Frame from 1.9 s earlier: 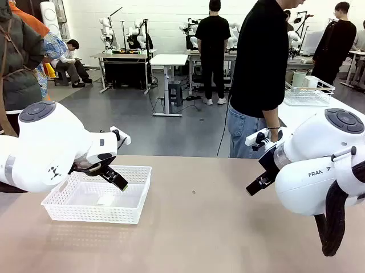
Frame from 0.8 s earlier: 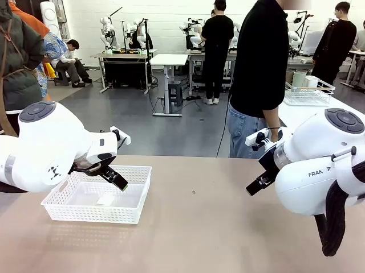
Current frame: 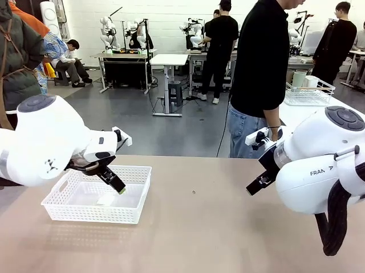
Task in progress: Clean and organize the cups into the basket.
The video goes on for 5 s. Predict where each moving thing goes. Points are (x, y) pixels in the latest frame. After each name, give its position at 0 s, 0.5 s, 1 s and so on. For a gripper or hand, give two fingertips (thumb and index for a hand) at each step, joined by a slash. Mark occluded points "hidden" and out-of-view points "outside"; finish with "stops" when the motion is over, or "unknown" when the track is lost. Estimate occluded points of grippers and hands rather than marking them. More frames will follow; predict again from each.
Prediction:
green cup: (298, 81) (298, 81) hidden hidden hidden hidden hidden hidden hidden hidden (294, 65)
blue cloth: hidden hidden hidden hidden hidden hidden (317, 77) (316, 80) (315, 84) (302, 76) (304, 84)
hand on the left: (281, 141)/(277, 148) (287, 116)/(289, 123) (300, 103)/(304, 108) (316, 96)/(323, 100) (318, 86)/(325, 89) (316, 74)/(324, 77) (315, 63)/(323, 65) (315, 61)/(322, 63) (315, 59)/(321, 61) (297, 56)/(303, 58) (306, 59)/(313, 62)
hand on the right: outside outside outside (300, 75)/(307, 72) outside outside outside outside (294, 67)/(300, 64) outside (287, 61)/(291, 57)
robot's left gripper: (121, 192)/(105, 178) (85, 188)/(76, 167) (78, 186)/(69, 164) (82, 183)/(72, 165) (55, 132)/(58, 144) outside/(12, 137) outside outside outside stops
robot's right gripper: (269, 179)/(249, 192) (284, 176)/(262, 193) (299, 168)/(274, 189) (298, 165)/(272, 177) (330, 146)/(321, 130) outside outside outside outside stops

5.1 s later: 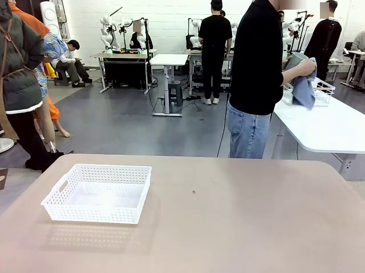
green cup: (294, 65) (299, 85) (312, 129) (288, 181) (283, 191) stops
blue cloth: (304, 85) (296, 90) (291, 93) (293, 99) (292, 97) (285, 91) (285, 91) (287, 91) (293, 92) (295, 86) (297, 82)
hand on the left: (308, 60)/(315, 63) (309, 72)/(318, 76) (318, 109)/(322, 118) (293, 153)/(284, 170) (317, 125)/(328, 130) (292, 85)/(296, 90) (288, 78)/(290, 82) (295, 74)/(299, 79) (302, 74)/(308, 75) (301, 73)/(306, 77) (303, 76)/(309, 79)
hand on the right: (287, 61)/(291, 57) (286, 69)/(291, 66) (299, 73)/(304, 71) (300, 77)/(304, 79) (300, 75)/(304, 77) (291, 71)/(295, 73) (290, 71)/(295, 73) (294, 70)/(299, 72) (297, 70)/(304, 71) (293, 70)/(300, 68) (290, 69)/(296, 68)
robot's left gripper: outside outside outside outside outside outside (9, 135)/outside (38, 160)/(17, 168) (56, 183)/(32, 185) (58, 188)/(36, 186) (57, 189)/(34, 188)

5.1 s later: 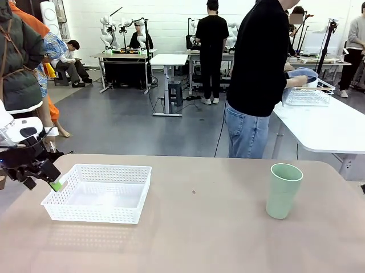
blue cloth: (298, 82) (298, 84) (305, 71) (308, 73) (309, 74) (307, 74) (302, 77) (298, 77) (298, 78) (299, 79) (302, 82)
hand on the left: (303, 76)/(310, 79) (305, 77)/(311, 80) (307, 62)/(314, 62) (312, 57)/(323, 61) (312, 56)/(323, 61) (308, 56)/(319, 61) (303, 58)/(314, 64) (299, 59)/(309, 64) (300, 59)/(310, 66) (304, 61)/(313, 68) (310, 66)/(319, 72)
hand on the right: (290, 69)/(295, 69) (287, 72)/(290, 70) (295, 59)/(301, 56) outside outside outside outside outside outside outside (293, 69)/(301, 66)
robot's left gripper: (57, 189)/(34, 188) (57, 189)/(34, 188) (57, 189)/(34, 188) (57, 189)/(34, 188) (57, 189)/(34, 188) (62, 195)/(40, 194) (70, 192)/(44, 190) (69, 194)/(44, 191) (69, 199)/(45, 195) (69, 204)/(45, 199) (68, 207)/(45, 200)
robot's right gripper: (364, 191)/outside (338, 185)/(349, 198) (325, 190)/(336, 203) (326, 190)/(336, 203) (323, 190)/(334, 204) (310, 187)/(323, 206) (304, 188)/(315, 206) (305, 187)/(315, 205) (298, 186)/(308, 203) (291, 187)/(301, 204) (279, 189)/(288, 206)

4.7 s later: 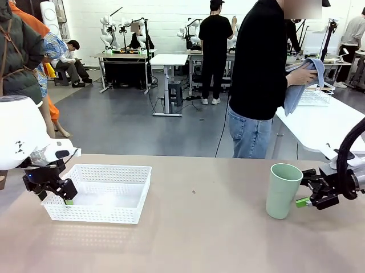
white plastic basket: (99, 195) (99, 195) (99, 195) (99, 195) (100, 195) (102, 196) (106, 200) (116, 200) (141, 200) (160, 201) (171, 202)
green cup: (283, 191) (281, 190) (280, 190) (279, 191) (279, 192) (280, 192) (281, 192) (293, 182) (319, 152) (325, 140) (325, 141)
hand on the left: (308, 64)/(317, 71) (312, 68)/(320, 73) (311, 63)/(319, 69) (311, 62)/(319, 67) (313, 64)/(320, 68) stops
hand on the right: (293, 68)/(301, 64) (293, 70)/(302, 67) (294, 66)/(303, 61) (295, 65)/(304, 59) (295, 65)/(305, 58) (297, 63)/(306, 54) (297, 63)/(306, 55) (300, 61)/(309, 57) (301, 63)/(310, 61) (299, 65)/(308, 62) (302, 64)/(312, 60)
robot's left gripper: (69, 206)/(45, 200) (68, 207)/(45, 201) (66, 210)/(43, 204) (66, 211)/(42, 206) (62, 211)/(56, 210) (61, 212)/(55, 211) (58, 212)/(57, 212) (67, 213)/(66, 213) (94, 217)/(93, 217) (116, 218)/(115, 218) (124, 220)/(123, 220)
robot's right gripper: (286, 187)/(296, 204) (277, 190)/(286, 206) (270, 192)/(281, 208) (266, 193)/(278, 209) (267, 202)/(270, 206) (267, 199)/(274, 208) (267, 198)/(275, 209) (276, 188)/(287, 203) (301, 157)/(312, 174) (306, 143)/(316, 159) (305, 147)/(315, 163)

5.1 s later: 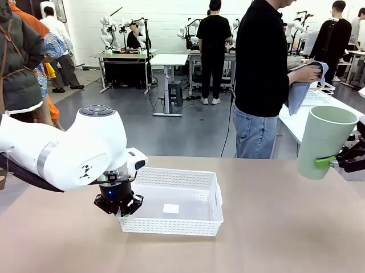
green cup: (325, 141) (325, 141) (322, 142) (259, 121) (209, 148) (196, 158) (197, 161) (197, 176) (193, 187) (188, 197) (184, 208)
blue cloth: (305, 82) (303, 82) (303, 82) (300, 84) (299, 90) (300, 88) (301, 89) (300, 89) (299, 90) (299, 90) hidden
hand on the left: (313, 66)/(321, 70) (311, 64)/(318, 68) (310, 64)/(317, 67) (305, 66)/(313, 69) outside (309, 69)/(317, 72) (306, 68)/(312, 71) outside outside outside outside
hand on the right: (302, 64)/(312, 60) (297, 63)/(305, 58) (295, 64)/(302, 61) outside outside outside outside outside outside outside outside
robot's right gripper: (305, 147)/(315, 163) (305, 147)/(315, 163) (303, 146)/(313, 163) (252, 124)/(260, 141) (210, 159)/(216, 171) (200, 166)/(206, 175) (201, 165)/(206, 175) (201, 186)/(207, 197) (195, 199)/(201, 210) (191, 206)/(197, 215) (191, 207)/(199, 217)

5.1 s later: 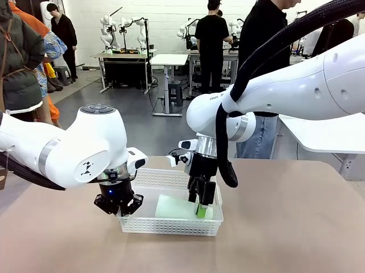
brown cup: hidden hidden (301, 67) (302, 87) (302, 112) (287, 153) (274, 197) stops
blue cloth: hidden (302, 91) (308, 86) (305, 89) (299, 94) (295, 100) (293, 100) (294, 96) (285, 89) stops
hand on the left: outside outside (321, 67)/(330, 71) (316, 81)/(325, 89) (310, 99)/(317, 112) (297, 131)/(291, 147) (283, 169)/(265, 187) (306, 115)/(310, 120) (287, 81)/(289, 86) (284, 78)/(285, 84) (285, 78)/(286, 85)
hand on the right: outside outside (293, 69)/(298, 64) (295, 74)/(300, 72) (298, 79)/(303, 81) (299, 85)/(303, 90) (297, 85)/(301, 90) (297, 82)/(302, 87) (288, 74)/(293, 76) (283, 73)/(288, 73) (285, 73)/(290, 74)
robot's right gripper: (191, 207)/(199, 217) (193, 193)/(202, 205) (241, 157)/(253, 178) (314, 167)/(331, 194) (339, 177)/(355, 201) (337, 175)/(353, 200) (337, 175)/(353, 200) (337, 175)/(353, 200) (331, 179)/(347, 203) (292, 200)/(305, 221) (287, 200)/(300, 220)

